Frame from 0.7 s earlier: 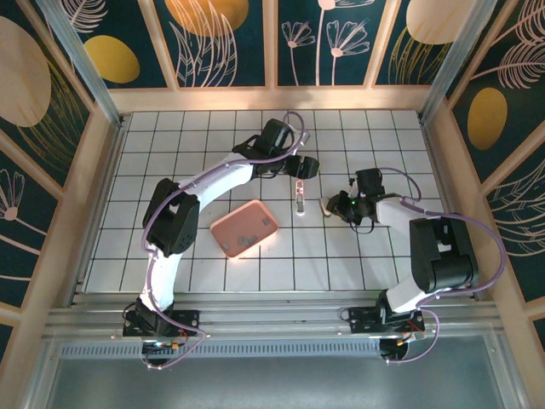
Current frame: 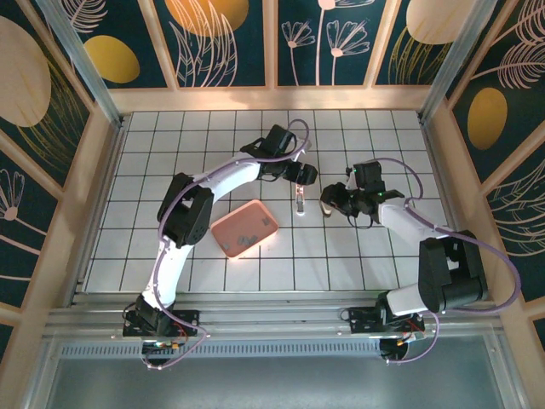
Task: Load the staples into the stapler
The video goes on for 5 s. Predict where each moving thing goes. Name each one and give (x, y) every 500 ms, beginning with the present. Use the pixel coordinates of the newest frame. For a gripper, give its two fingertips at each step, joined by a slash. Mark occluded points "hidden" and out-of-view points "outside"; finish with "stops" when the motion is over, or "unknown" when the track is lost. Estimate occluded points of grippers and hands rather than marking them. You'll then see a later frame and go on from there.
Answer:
robot's left gripper: (297, 171)/(313, 177) (304, 178)/(315, 183) (304, 187)/(313, 192) (302, 195)/(309, 200) (296, 197)/(306, 202) (288, 183)/(299, 188) (284, 184)/(295, 189) (278, 183)/(290, 187) (233, 158)/(259, 162) (156, 176)/(188, 169) (138, 198)/(168, 189)
robot's right gripper: (322, 198)/(331, 203) (313, 200)/(321, 204) (307, 210)/(312, 215) (308, 211)/(314, 215) (309, 205)/(316, 210) (303, 193)/(310, 198) (304, 206)/(308, 209) (303, 207)/(307, 209) (327, 175)/(342, 183) (374, 180)/(400, 190) (374, 187)/(400, 193)

